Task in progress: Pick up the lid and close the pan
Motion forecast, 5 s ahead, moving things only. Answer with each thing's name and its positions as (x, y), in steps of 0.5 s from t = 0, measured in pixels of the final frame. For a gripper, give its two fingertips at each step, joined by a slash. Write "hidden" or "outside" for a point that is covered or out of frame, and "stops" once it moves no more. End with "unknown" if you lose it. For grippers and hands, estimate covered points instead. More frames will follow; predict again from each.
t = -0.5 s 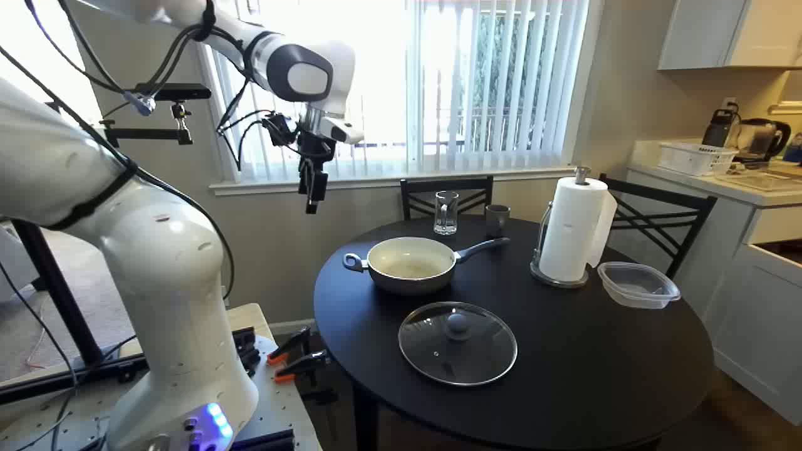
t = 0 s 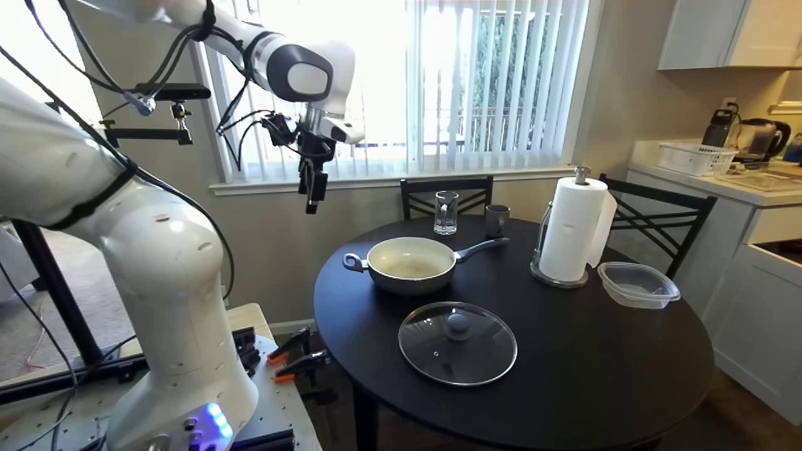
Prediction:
gripper: (310, 213)/(304, 196) (331, 227)/(326, 210) (362, 271)/(361, 255) (388, 288)/(395, 268) (395, 295)/(409, 273) (395, 296)/(410, 273) (417, 307)/(434, 285) (439, 326)/(455, 305) (448, 335)/(466, 313) stops

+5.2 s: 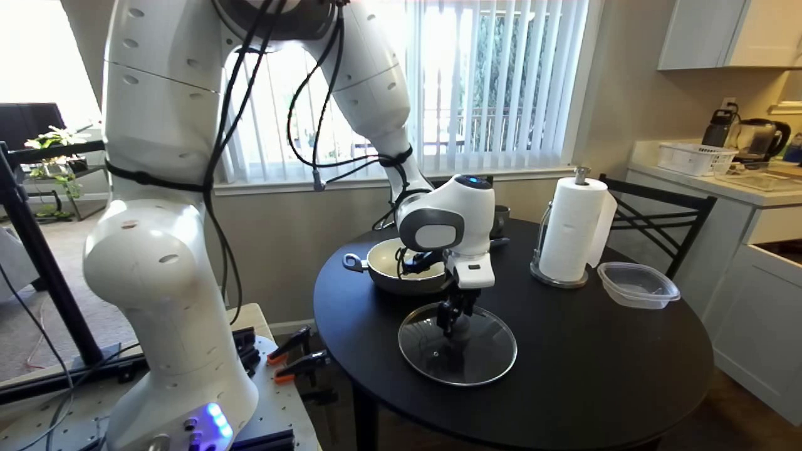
glass lid with knob: (457, 342) (457, 342) (464, 342) (482, 276) (460, 256) (435, 242) (426, 254) (421, 251) (420, 254) stops
gripper: (448, 336)/(467, 316) (453, 335)/(465, 322) (459, 332)/(469, 320) (480, 266)/(484, 257) (463, 248)/(464, 239) (437, 234)/(433, 226) (431, 250)/(425, 242) (426, 243)/(418, 234) (416, 248)/(407, 239) (426, 251)/(416, 244) (427, 251)/(417, 244)

